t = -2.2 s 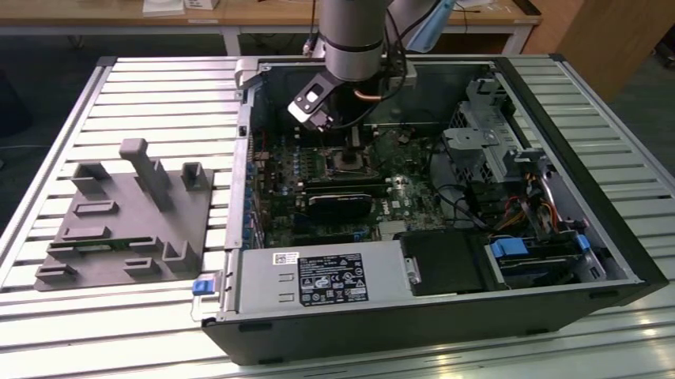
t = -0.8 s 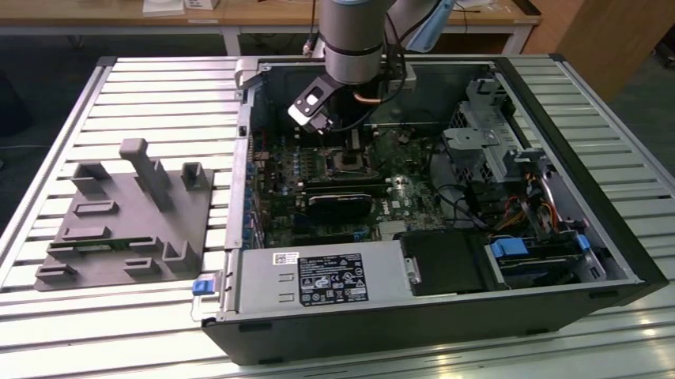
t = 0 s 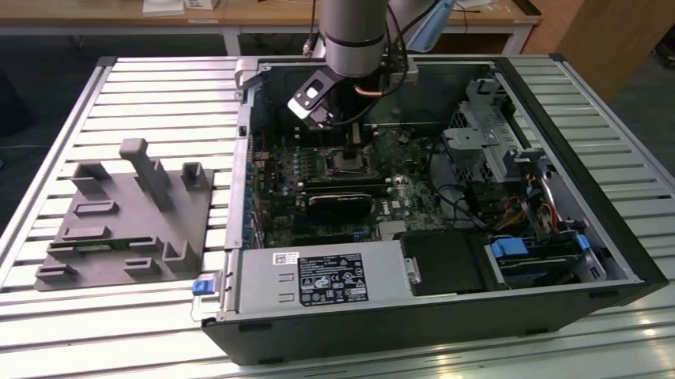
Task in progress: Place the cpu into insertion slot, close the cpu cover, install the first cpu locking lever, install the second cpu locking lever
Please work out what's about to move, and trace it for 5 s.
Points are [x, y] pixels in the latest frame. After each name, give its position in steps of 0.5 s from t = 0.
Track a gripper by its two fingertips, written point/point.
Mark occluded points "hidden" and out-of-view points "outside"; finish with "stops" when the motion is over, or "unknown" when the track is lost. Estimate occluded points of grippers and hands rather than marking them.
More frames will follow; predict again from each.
gripper: [351, 163]/[351, 163] [351, 157]/[351, 157] [352, 150]/[352, 150] [352, 147]/[352, 147] [352, 147]/[352, 146] [353, 147]/[352, 146] [353, 145]/[353, 145] [353, 141]/[353, 141] [353, 138]/[353, 138] stops

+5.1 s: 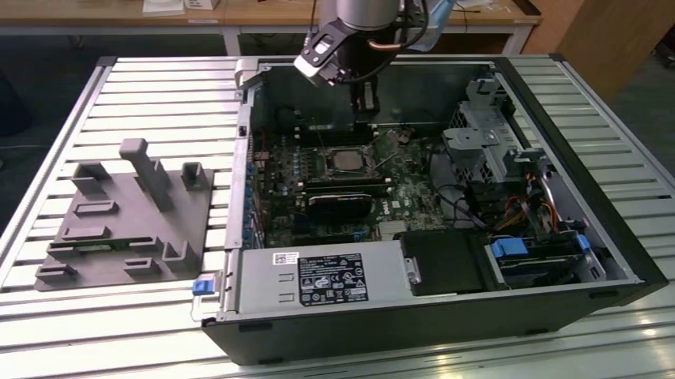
gripper: [360, 138]/[360, 138] [366, 138]/[366, 137] [373, 137]/[373, 137] [380, 137]/[380, 137] [386, 136]/[386, 136] [392, 136]/[392, 136] [399, 136]/[398, 135] [404, 135]/[404, 135] [411, 135]/[411, 135] stops

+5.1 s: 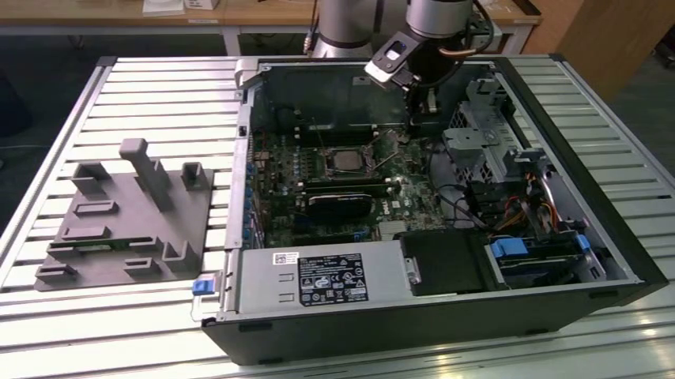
gripper: [410, 139]/[410, 139] [409, 142]/[409, 142] [408, 146]/[408, 146] [407, 149]/[407, 149] [407, 150]/[407, 150] [406, 150]/[406, 150] [402, 150]/[402, 150] [398, 150]/[398, 150] [394, 151]/[394, 150] [390, 151]/[390, 151] [385, 151]/[385, 151]

